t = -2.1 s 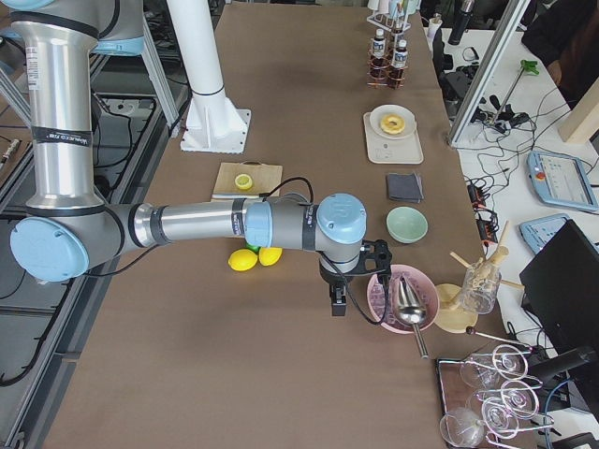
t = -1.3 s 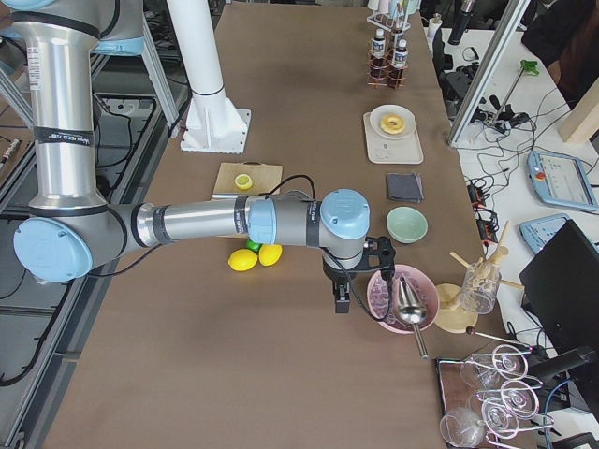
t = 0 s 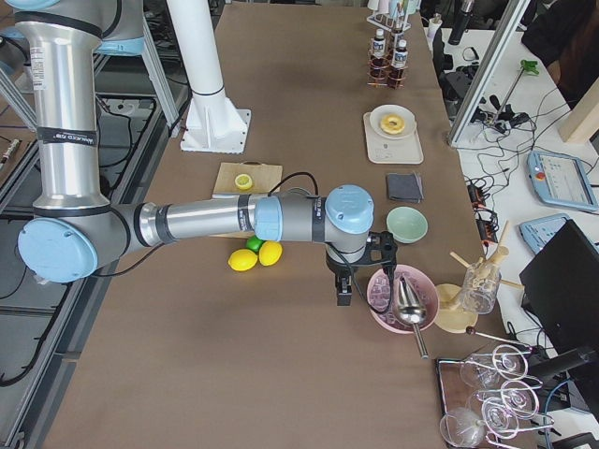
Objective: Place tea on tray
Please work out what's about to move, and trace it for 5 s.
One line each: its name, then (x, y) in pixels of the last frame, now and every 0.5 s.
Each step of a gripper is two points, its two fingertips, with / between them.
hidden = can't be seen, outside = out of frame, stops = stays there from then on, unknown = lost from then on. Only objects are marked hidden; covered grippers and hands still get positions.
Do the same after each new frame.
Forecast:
robot's left gripper: outside outside outside outside outside outside outside (371, 2)/(369, 9) (371, 18)/(368, 28) (374, 23)/(371, 32) (377, 25)/(375, 34)

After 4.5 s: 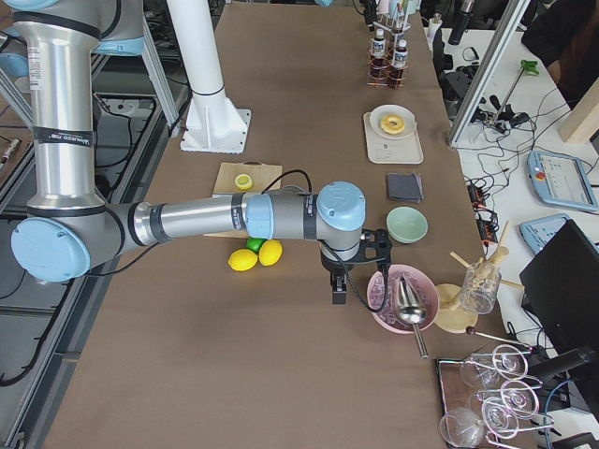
dark tea bottle with white cap: (377, 56) (377, 56) (377, 56) (377, 56) (377, 56) (377, 56) (377, 56) (379, 44) (380, 31) (382, 19) (366, 41)
robot's left gripper: (374, 23)/(371, 32) (377, 25)/(375, 34) (380, 27)/(378, 36) (382, 30)/(380, 38) (381, 30)/(379, 39) (379, 30)/(377, 38) (379, 32)/(377, 38) (382, 31)/(381, 34) (389, 15)/(389, 18) outside outside

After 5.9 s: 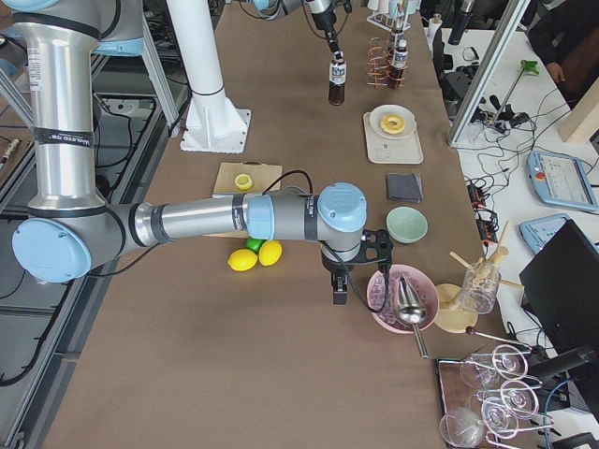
dark tea bottle with white cap: (337, 81) (331, 93) (326, 104) (321, 114) stops
robot's left gripper: (339, 54)/(340, 58) (327, 78)/(327, 83) (323, 89)/(323, 94) (323, 92)/(323, 97) (323, 93)/(323, 99) (323, 92)/(322, 99) (325, 81)/(323, 95) (342, 62)/(341, 75) (359, 36)/(357, 51) (365, 19)/(364, 34) outside/(363, 12)
robot's right gripper: (338, 263)/(339, 297) (337, 264)/(338, 298) (337, 264)/(338, 298) (337, 265)/(337, 299) (337, 265)/(338, 299) (338, 264)/(339, 298) (340, 261)/(342, 295) (355, 237)/(358, 271) (369, 166)/(369, 194) (363, 106)/(361, 128) (349, 84)/(346, 104)

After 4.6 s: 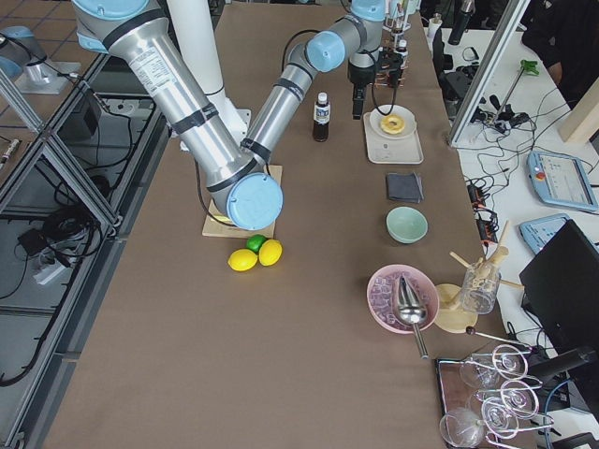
robot's left gripper: (363, 14)/(364, 28) outside/(361, 7) outside outside outside outside outside outside outside stops
robot's right gripper: (359, 98)/(357, 119) (347, 83)/(344, 102) (339, 80)/(336, 98) (330, 77)/(327, 93) (321, 79)/(319, 93) (323, 85)/(322, 100) (324, 90)/(323, 103) (322, 92)/(321, 103) (323, 95)/(322, 103) stops

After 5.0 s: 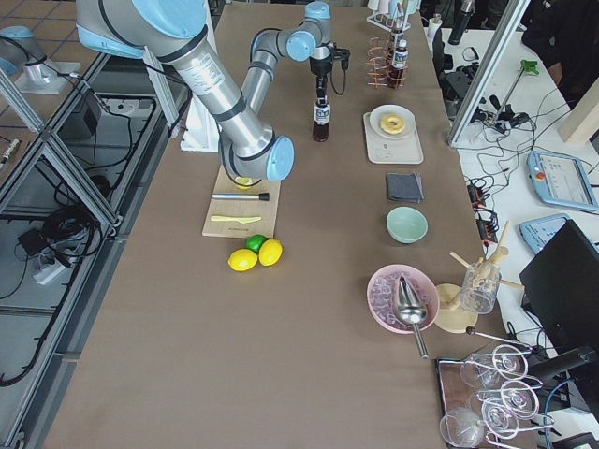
dark tea bottle with white cap: (321, 118) (339, 117) (357, 115) (375, 115) (386, 123) (398, 132) (398, 133) (399, 137) stops
robot's right gripper: (323, 98)/(322, 104) (326, 95)/(326, 100) (345, 90)/(344, 95) (381, 91)/(380, 96) (406, 106)/(406, 111) (404, 109)/(404, 114) (401, 110)/(402, 115) (404, 114)/(405, 119) (405, 114)/(405, 122) (407, 100)/(408, 114) (396, 104)/(398, 116)

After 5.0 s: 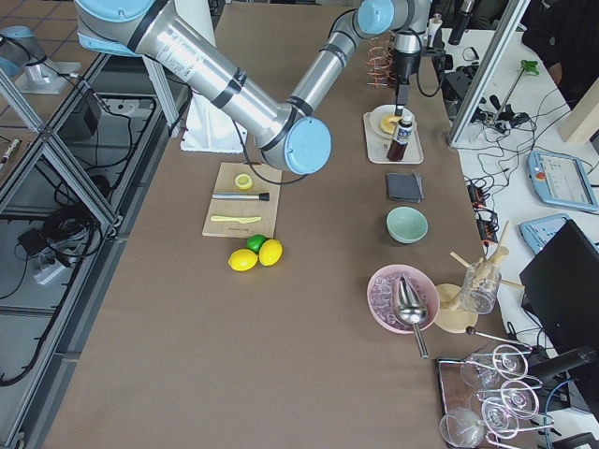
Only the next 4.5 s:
robot's right gripper: (396, 106)/(397, 118) (371, 175)/(377, 193) (339, 234)/(343, 262) (331, 274)/(333, 307) (329, 279)/(329, 313) stops

